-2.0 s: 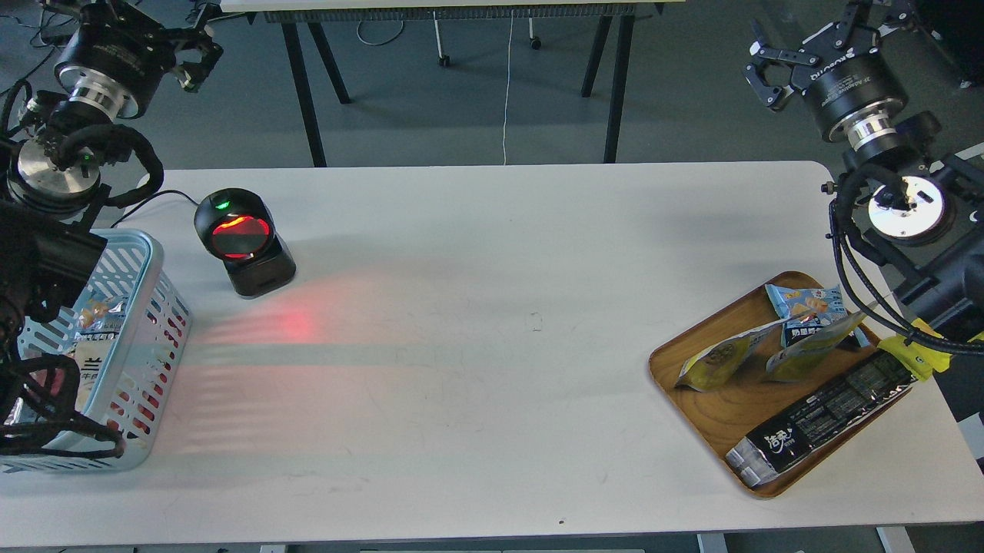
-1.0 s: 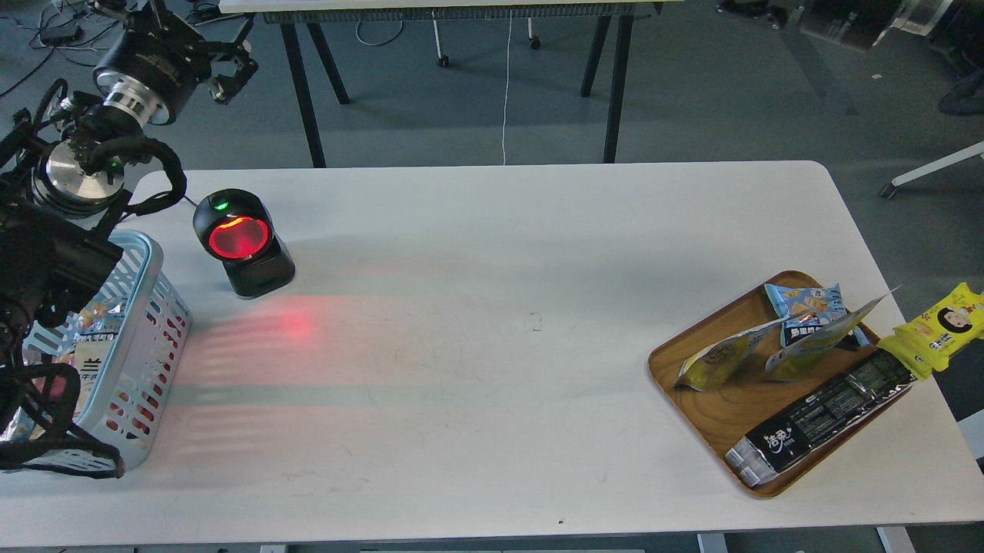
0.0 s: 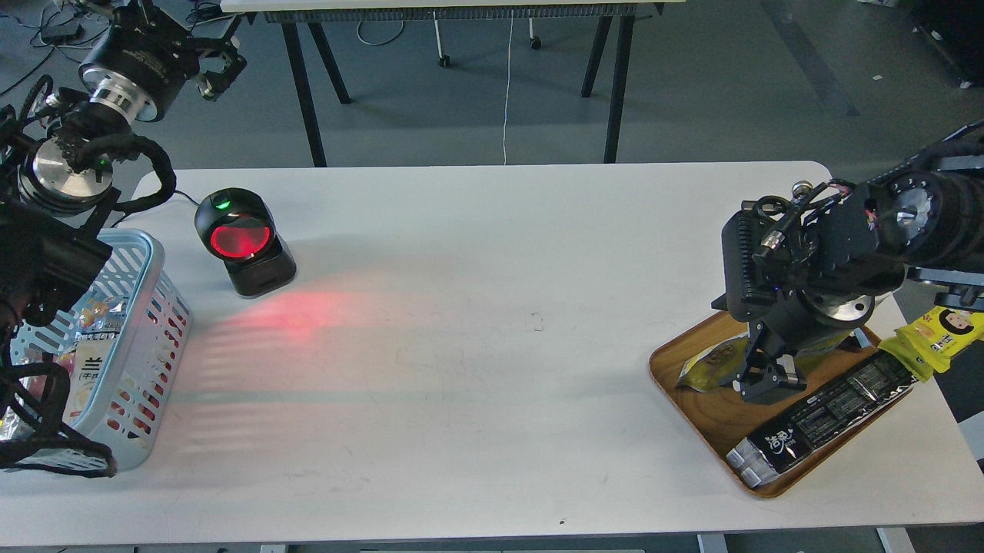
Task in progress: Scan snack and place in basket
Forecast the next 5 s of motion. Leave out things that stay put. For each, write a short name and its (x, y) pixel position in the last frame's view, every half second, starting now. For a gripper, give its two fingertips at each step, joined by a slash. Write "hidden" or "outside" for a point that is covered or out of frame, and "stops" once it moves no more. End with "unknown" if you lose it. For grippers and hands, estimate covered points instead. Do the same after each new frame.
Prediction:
yellow and white snack pouch: (724, 356) (724, 356) (724, 356) (718, 347) (687, 308) (574, 289) (494, 312) (468, 330) (471, 339) stops
robot's left gripper: outside/(231, 26) outside/(229, 25) outside/(229, 30) outside/(226, 30) outside/(226, 30) outside/(226, 28) outside/(224, 30) outside/(224, 31) outside/(217, 28) outside/(199, 18) outside
robot's right gripper: (724, 373)/(719, 306) (740, 357)/(738, 310) (750, 335)/(751, 305) (757, 321)/(757, 321) (726, 278)/(726, 278) (611, 254)/(611, 254) (522, 276)/(522, 276) (484, 297)/(484, 297) (485, 307)/(483, 292) (480, 255)/(485, 192) (601, 60)/(643, 49)

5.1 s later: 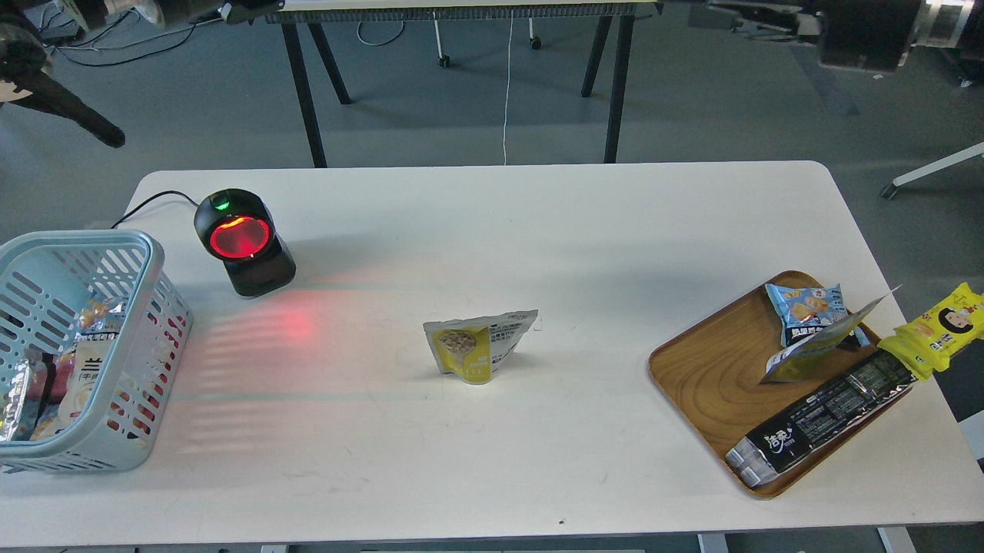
yellow and white snack pouch: (478, 343) (478, 343) (478, 343) (478, 343) (481, 340) (472, 330) (401, 298) (318, 301) (300, 290) (290, 272) (286, 269)
robot's left gripper: outside outside (563, 220)/(521, 154) (496, 308)/(476, 245) (482, 302)/(477, 286) (479, 299)/(479, 299) (379, 252)/(379, 252) (297, 258)/(297, 258) (284, 249)/(284, 249) (262, 217)/(262, 217) (262, 219)/(262, 219)
robot's right gripper: (651, 4)/(687, 18) outside outside/(814, 55) (861, 13)/(787, 69) (861, 14)/(788, 70) (868, 12)/(794, 69) (875, 7)/(800, 64) stops

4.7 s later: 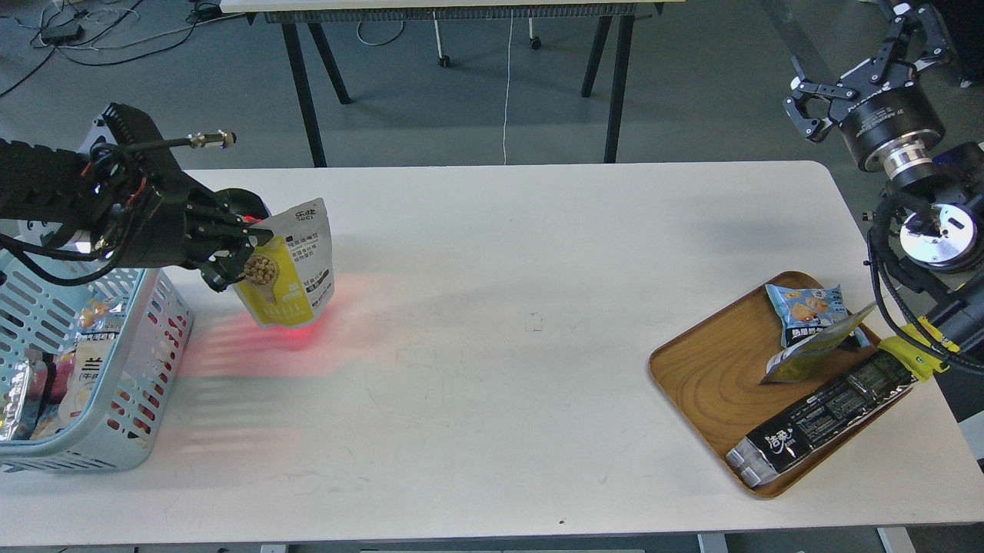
yellow and white snack pouch: (286, 266) (286, 272) (193, 244) (101, 217) (84, 249) (86, 273) (74, 258) (48, 255) (48, 285) (65, 329) (66, 335)
robot's left gripper: (263, 217)/(263, 217) (263, 222)/(263, 222) (251, 234)/(251, 234) (78, 159)/(78, 159) (41, 234)/(41, 234) (27, 232)/(27, 232) (14, 215)/(14, 215) outside outside outside outside
robot's right gripper: (875, 7)/(800, 65) (876, 7)/(801, 64) (877, 6)/(802, 63) (877, 8)/(802, 66) (874, 6)/(799, 64) (874, 7)/(800, 65) (873, 11)/(799, 69) (874, 9)/(800, 67) (876, 8)/(802, 67) (879, 5)/(805, 64) outside/(866, 12)

